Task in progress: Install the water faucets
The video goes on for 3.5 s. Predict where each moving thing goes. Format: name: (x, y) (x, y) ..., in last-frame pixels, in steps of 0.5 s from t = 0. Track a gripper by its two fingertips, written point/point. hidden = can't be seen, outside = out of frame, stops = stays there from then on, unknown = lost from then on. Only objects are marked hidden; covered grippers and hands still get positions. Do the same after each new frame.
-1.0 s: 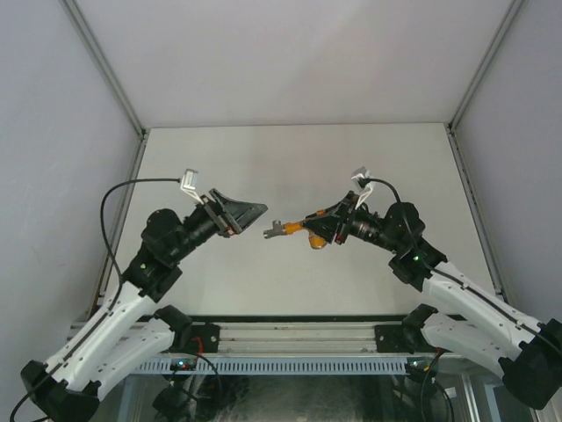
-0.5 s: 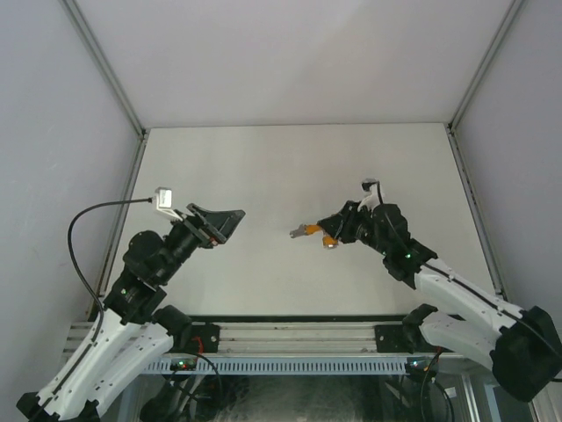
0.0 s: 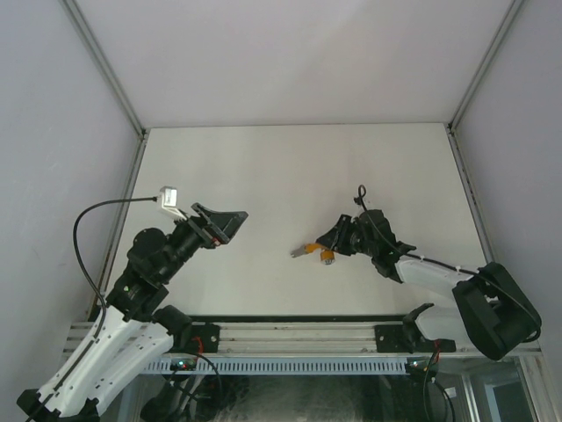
orange faucet: (321, 251) (319, 252) (317, 258) (316, 265) stops
silver metal tee fitting: (298, 252) (293, 255) (291, 262) (288, 268) stops
robot's left gripper: (229, 217)/(245, 213) (229, 218)/(246, 214) (236, 217)/(252, 213) (238, 216)/(253, 212) (237, 220)/(254, 215) (189, 221)/(217, 212) (138, 220)/(168, 203) (96, 231)/(129, 210)
robot's right gripper: (318, 241)/(323, 242) (315, 242)/(319, 243) (310, 252)/(314, 251) (306, 252)/(315, 250) (338, 221)/(357, 222) (372, 199)/(399, 197) (399, 162)/(438, 166) (433, 175)/(475, 182)

